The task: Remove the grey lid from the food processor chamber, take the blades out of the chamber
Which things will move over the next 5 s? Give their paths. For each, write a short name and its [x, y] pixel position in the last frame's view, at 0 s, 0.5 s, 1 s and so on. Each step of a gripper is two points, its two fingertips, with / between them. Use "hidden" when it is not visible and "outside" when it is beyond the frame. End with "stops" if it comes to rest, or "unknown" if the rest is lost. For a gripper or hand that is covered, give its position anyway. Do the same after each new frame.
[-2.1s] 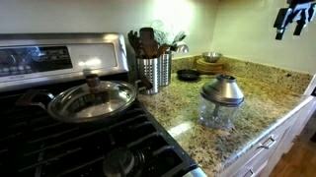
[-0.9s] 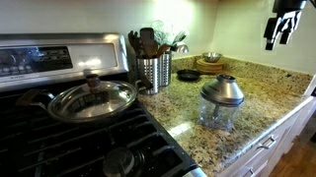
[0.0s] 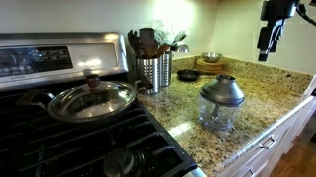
grey food processor lid: [222, 91] [222, 91] [222, 91] [222, 91] [222, 91] [222, 91] [222, 91] [222, 91] [222, 91] [223, 85] [225, 70]
gripper: [270, 52]/[262, 60] [254, 58]/[247, 65] [241, 65]/[234, 72] [233, 75]/[227, 81] [230, 77]/[226, 82] [228, 74]/[224, 80] [226, 75]/[223, 81] [223, 77]/[220, 83] [221, 76]/[219, 81] [222, 74]/[219, 78] [225, 57]/[222, 60]

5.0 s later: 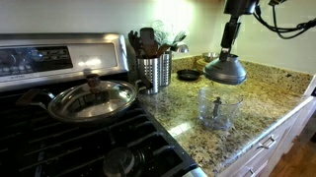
grey food processor lid: [225, 70] [239, 63] [240, 75] [237, 88] [236, 91] stops
gripper: [225, 57]/[222, 60] [240, 50]/[235, 53] [242, 64]/[236, 67] [240, 78]/[233, 81] [239, 81]/[231, 83] [241, 74]/[230, 77] [245, 59]/[235, 63] [236, 58]/[231, 65] [232, 73]/[230, 82] [225, 86]/[224, 95] [219, 92]/[218, 101]

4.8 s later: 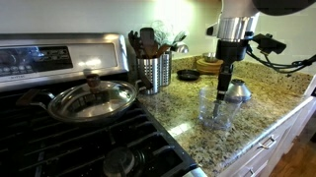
food processor blades on grey shaft: [216, 109] [216, 109] [216, 109] [217, 107] [217, 103] [219, 96] [221, 79] [225, 68] [238, 72] [247, 79] [250, 89]
gripper: [221, 90]/[219, 99] [218, 94]/[217, 102] [217, 96]/[216, 105] [217, 102]/[216, 106] [217, 101]/[217, 105] [220, 90]/[220, 94] [222, 73]/[221, 76] [226, 58]/[224, 61] [241, 58]/[239, 61] [250, 73]/[247, 76] [252, 85]/[250, 87]

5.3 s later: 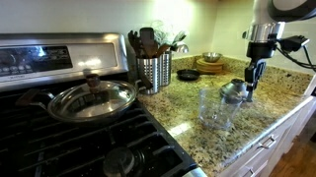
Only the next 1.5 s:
food processor blades on grey shaft: [250, 94] [246, 97] [241, 100] [238, 103]
gripper: [252, 88]/[249, 91] [246, 93]/[243, 96] [242, 99]/[239, 101] [243, 94]/[237, 100]

